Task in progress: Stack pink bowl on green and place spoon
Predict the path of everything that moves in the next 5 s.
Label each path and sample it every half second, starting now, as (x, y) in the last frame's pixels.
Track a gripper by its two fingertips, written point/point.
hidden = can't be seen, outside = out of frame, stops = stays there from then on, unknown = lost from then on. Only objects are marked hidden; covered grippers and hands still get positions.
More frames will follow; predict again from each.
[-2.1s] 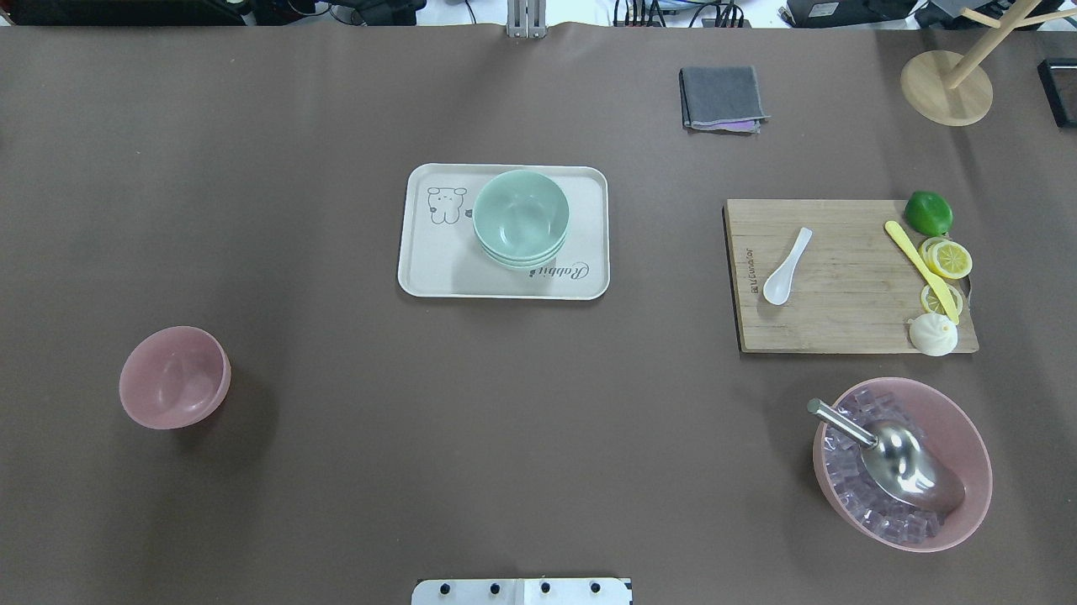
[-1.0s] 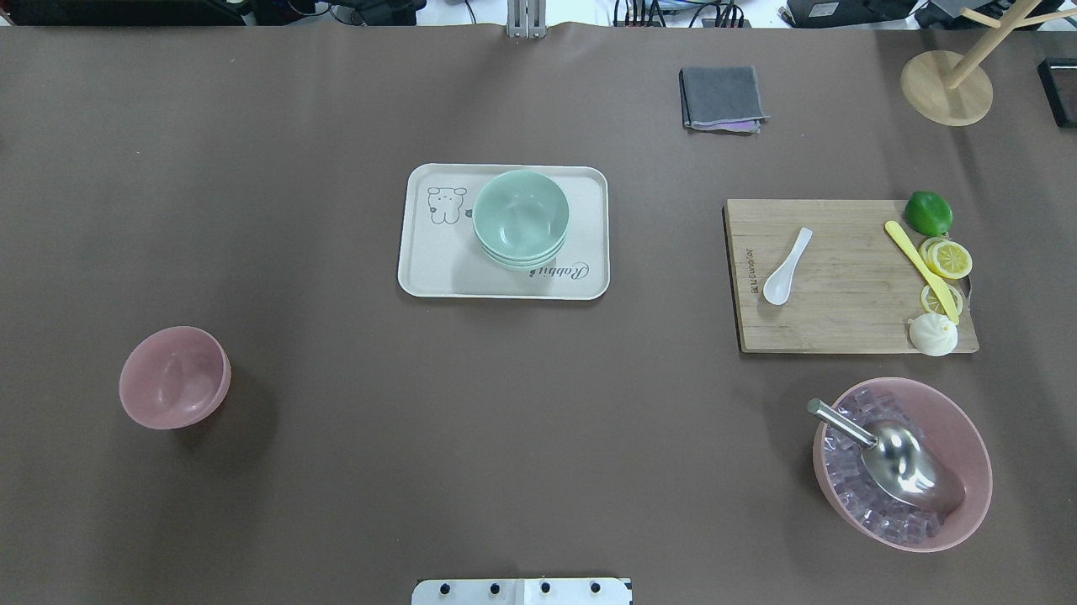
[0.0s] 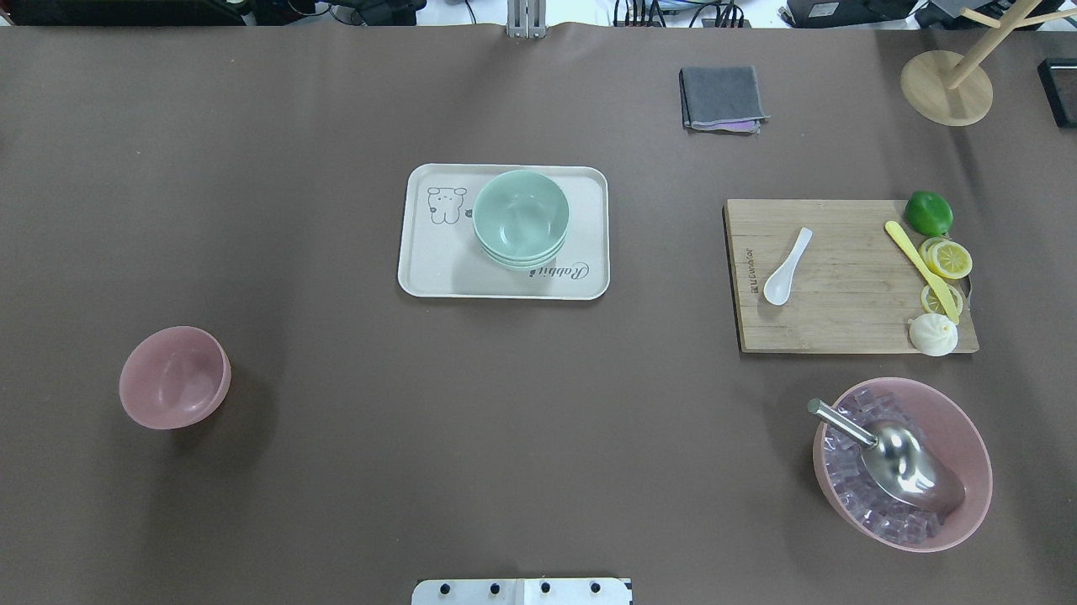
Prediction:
small pink bowl: (175, 378) (175, 378) (175, 378) (175, 378) (187, 368) (207, 353) (300, 277) (410, 212) (481, 189) (518, 190) (526, 209)
robot's left gripper: outside outside (48, 298)/(97, 313) (120, 338)/(171, 354) (159, 349)/(172, 354) (178, 339)/(181, 340) (267, 265)/(270, 266) (369, 206)/(371, 206) (455, 179)/(458, 179) (477, 195)/(480, 195) (483, 210)/(486, 210)
robot's right gripper: outside outside (999, 282)/(1072, 281) (973, 291)/(1045, 291) (973, 291)/(1044, 290) (973, 289)/(1046, 289) (975, 291)/(1047, 290) (973, 289)/(1045, 289) (970, 287)/(1041, 286) (963, 282)/(1034, 281) (959, 279)/(1030, 278)

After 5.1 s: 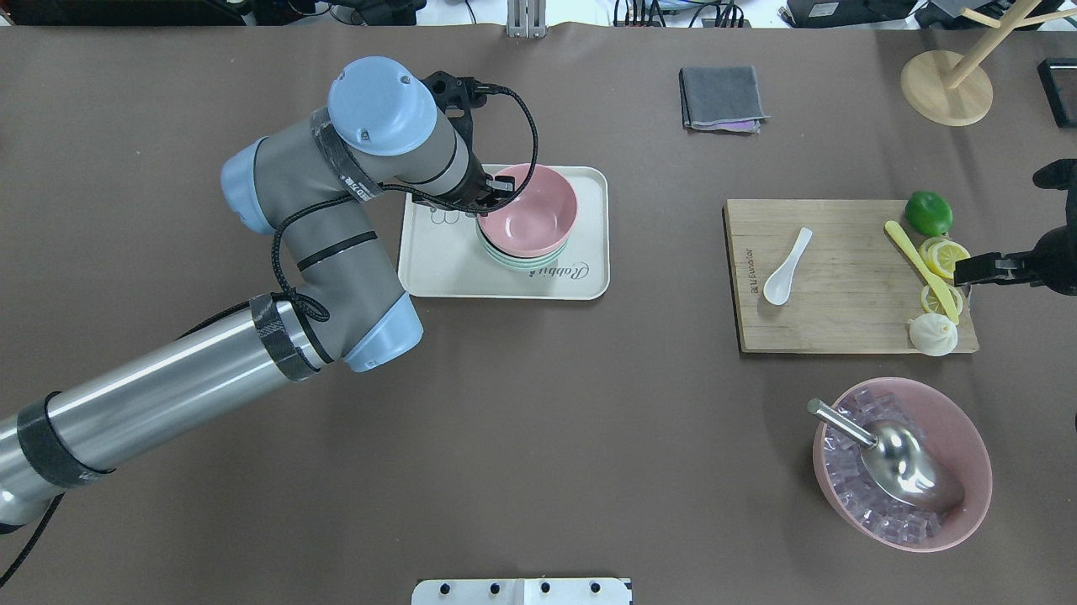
white soup spoon: (786, 269) (786, 269) (786, 269) (786, 269) (786, 269) (786, 269) (786, 269) (786, 269) (789, 271) (772, 260) (736, 237)
robot's left gripper: (483, 210)/(486, 210) (481, 208)/(484, 208) (479, 205)/(482, 205) (469, 205)/(503, 205) (455, 192)/(516, 191) (293, 161)/(351, 169) (24, 129)/(70, 154) outside outside outside outside
robot's right gripper: (959, 279)/(1029, 278) (957, 277)/(1027, 277) (957, 277)/(1027, 277) (957, 277)/(1027, 277) (939, 270)/(1007, 268) (847, 248)/(911, 252) (777, 233)/(837, 243) (773, 231)/(827, 244) (787, 238)/(801, 242) (783, 235)/(794, 238) (740, 201)/(750, 205)

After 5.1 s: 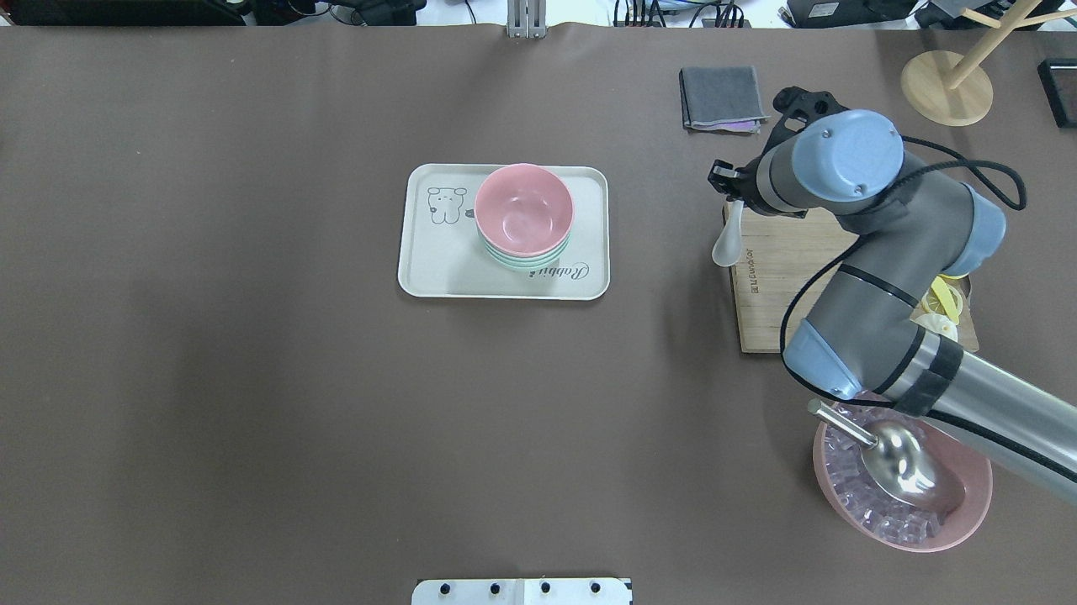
white soup spoon: (730, 234) (671, 199) (609, 181) (529, 185) (525, 204) stops
robot's right gripper: (730, 194)/(741, 199) (681, 164)/(692, 169) (624, 138)/(634, 145) (551, 147)/(560, 155) (541, 172)/(550, 179) (541, 162)/(567, 181) (558, 118)/(611, 152) (650, 93)/(712, 117) (785, 91)/(853, 101) (989, 126)/(1056, 126) outside

